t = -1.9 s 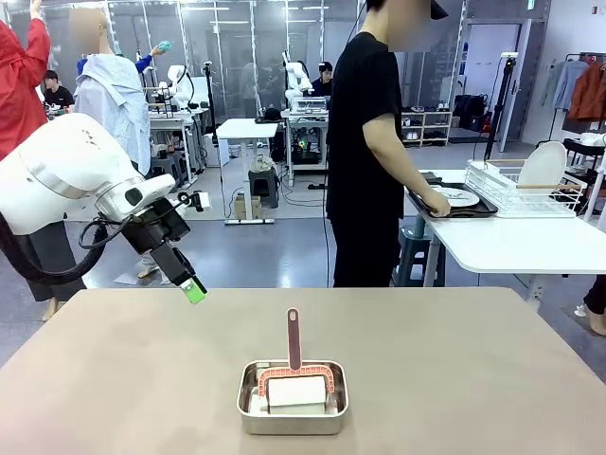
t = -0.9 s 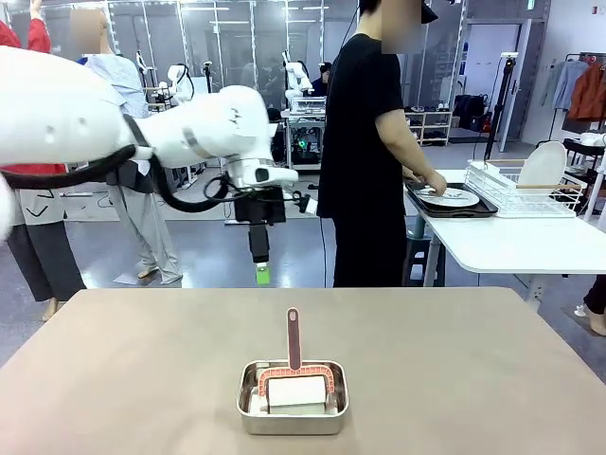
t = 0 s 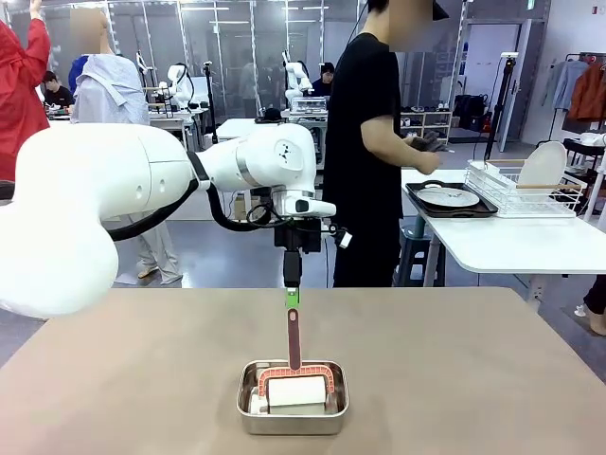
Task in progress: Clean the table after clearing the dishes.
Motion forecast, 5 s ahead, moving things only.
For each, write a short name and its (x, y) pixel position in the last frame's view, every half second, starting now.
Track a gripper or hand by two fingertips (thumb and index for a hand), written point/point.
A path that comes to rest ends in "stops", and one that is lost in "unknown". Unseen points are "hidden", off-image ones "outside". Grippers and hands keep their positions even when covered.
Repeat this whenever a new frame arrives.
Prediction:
pink lint roller: (295, 371) (295, 371) (295, 371) (295, 371) (295, 371) (295, 371) (293, 350) (265, 279) (226, 290) (229, 286) (216, 292)
dark gray dishcloth: (427, 144) (439, 156) (436, 151) (429, 151) (423, 151) (417, 152) (410, 152) hidden hidden hidden (432, 161)
metal utensil: (438, 149) (448, 146) (447, 147) (453, 146) (459, 145) (465, 144) (483, 163) (483, 177) stops
metal utensil: (452, 197) (452, 197) (452, 197) (452, 197) (452, 197) (452, 197) (452, 197) (452, 197) (449, 196) (442, 171) (438, 158)
human hand on the left: (437, 155)/(439, 161) (440, 152)/(442, 156) (427, 151)/(427, 158) (437, 149)/(437, 155) (447, 147)/(448, 153) (456, 145)/(458, 150) (481, 143)/(484, 149) (471, 147)/(472, 153) (438, 192)/(436, 198) (437, 168)/(436, 174) (433, 154)/(432, 161)
human hand on the right: (416, 138)/(424, 144) (434, 142)/(445, 147) (430, 139)/(440, 145) outside outside outside outside outside outside outside (424, 153)/(434, 161)
robot's left gripper: (292, 308)/(295, 303) (295, 320)/(298, 316) (296, 337)/(299, 333) (290, 349)/(290, 348) (294, 348)/(295, 348) (295, 348)/(296, 347) (291, 322)/(292, 322) (262, 257)/(258, 257) (222, 272)/(215, 274) (226, 268)/(219, 271) (209, 274)/(203, 278)

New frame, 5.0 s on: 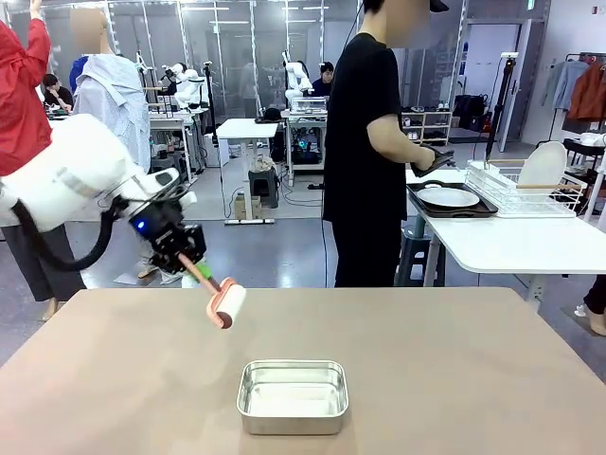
pink lint roller: (216, 292) (220, 332) (215, 337) (188, 339) (147, 340) (96, 339) (64, 333) (43, 308) (34, 287) (34, 291) (81, 282)
white plate: (448, 197) (448, 197) (448, 197) (448, 197) (448, 197) (448, 197) (448, 197) (448, 197) (448, 197) (448, 177) (456, 172)
dark gray dishcloth: (432, 161) (438, 153) (437, 161) (441, 164) (441, 158) (427, 157) (421, 157) (420, 156) (428, 158) (448, 165) (451, 165)
metal utensil: (438, 158) (439, 148) (443, 159) (448, 162) (452, 154) (481, 135) (479, 154) (476, 170) stops
human hand on the left: (433, 154)/(432, 161) (429, 148)/(428, 155) (437, 153)/(436, 160) (441, 154)/(440, 162) (448, 150)/(446, 157) (479, 136)/(480, 142) (482, 143)/(482, 151) (464, 160)/(461, 169) (451, 202)/(454, 209) (450, 172)/(446, 181) (457, 167)/(452, 176)
human hand on the right: (424, 153)/(434, 161) (435, 137)/(444, 142) (434, 148)/(443, 156) outside (437, 142)/(444, 149) outside outside outside outside (437, 156)/(447, 161) (444, 154)/(453, 159)
robot's left gripper: (209, 274)/(203, 278) (206, 315)/(200, 320) (201, 323)/(195, 329) (184, 327)/(179, 333) (130, 329)/(126, 334) (80, 326)/(75, 331) (46, 319)/(39, 322) (29, 293)/(22, 296) (19, 268)/(12, 271) (19, 273)/(12, 276) (20, 273)/(12, 275)

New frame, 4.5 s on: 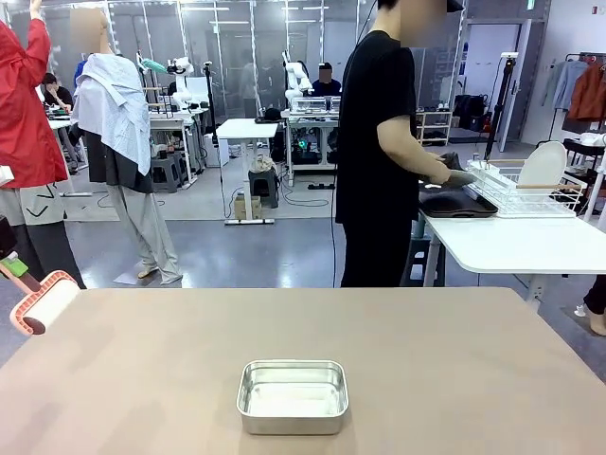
pink lint roller: (34, 291) (81, 282) (128, 272) (166, 289) (198, 317) (232, 337) (265, 357) (280, 362) (290, 363) (298, 364) (295, 366)
white plate: (448, 177) (456, 172) (464, 167) (459, 162) (460, 154) (482, 144) (503, 134) (512, 144) (519, 159) (524, 171) (524, 170)
dark gray dishcloth: (448, 165) (451, 165) (453, 164) (462, 158) (464, 150) (451, 148) (438, 145) (430, 147) (424, 151) (419, 155) (420, 164)
human hand on the left: (450, 172)/(446, 181) (457, 167)/(452, 176) (464, 162)/(459, 172) (459, 157)/(454, 167) (462, 147)/(458, 157) (489, 128)/(487, 139) (517, 110)/(515, 121) (529, 120)/(531, 127) (537, 136)/(544, 140) (535, 155)/(544, 155) (490, 179)/(492, 182)
human hand on the right: (437, 156)/(447, 161) (444, 154)/(453, 159) (451, 152)/(460, 157) (456, 148)/(465, 153) (454, 144)/(464, 149) (442, 142)/(451, 147) (430, 141)/(439, 145) outside outside outside outside
robot's left gripper: (19, 273)/(12, 276) (20, 273)/(12, 275) (104, 234)/(99, 233) (174, 273)/(177, 268) (180, 289)/(184, 282) (210, 306)/(214, 299) (270, 339)/(272, 332) (281, 350)/(283, 343) (294, 346)/(295, 340) (300, 343)/(301, 338) (293, 346)/(294, 342)

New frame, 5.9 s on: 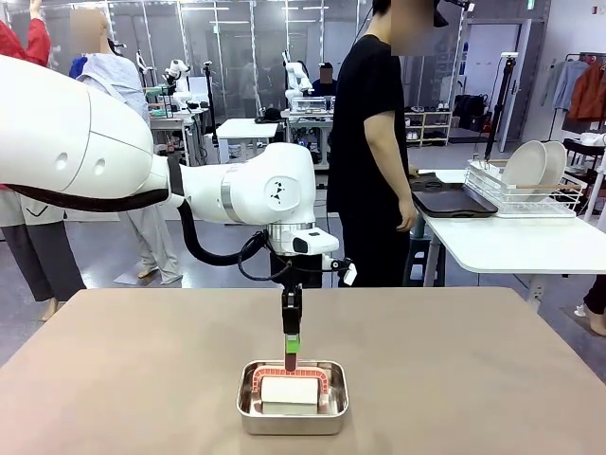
human hand on the left: (411, 222)/(400, 230) (405, 228)/(392, 236) (394, 227)/(382, 234) (363, 236)/(351, 243) (299, 243)/(294, 253) (252, 251)/(253, 263) (272, 261)/(270, 273) (265, 268)/(263, 279) (241, 273)/(238, 284) (224, 277)/(220, 287) (236, 277)/(232, 287)
human hand on the right: (413, 171)/(419, 174) (412, 168)/(417, 172) outside outside outside (358, 245)/(359, 255) (366, 262)/(367, 273) (356, 271)/(357, 282) (333, 274)/(336, 285) (319, 276)/(323, 287) (336, 274)/(339, 285)
robot's left gripper: (293, 352)/(296, 336) (295, 350)/(298, 331) (292, 342)/(296, 323) (293, 345)/(297, 326) (293, 345)/(297, 326) (293, 344)/(296, 326) (281, 245)/(270, 256) (171, 187)/(167, 220) (28, 204)/(38, 237) outside outside

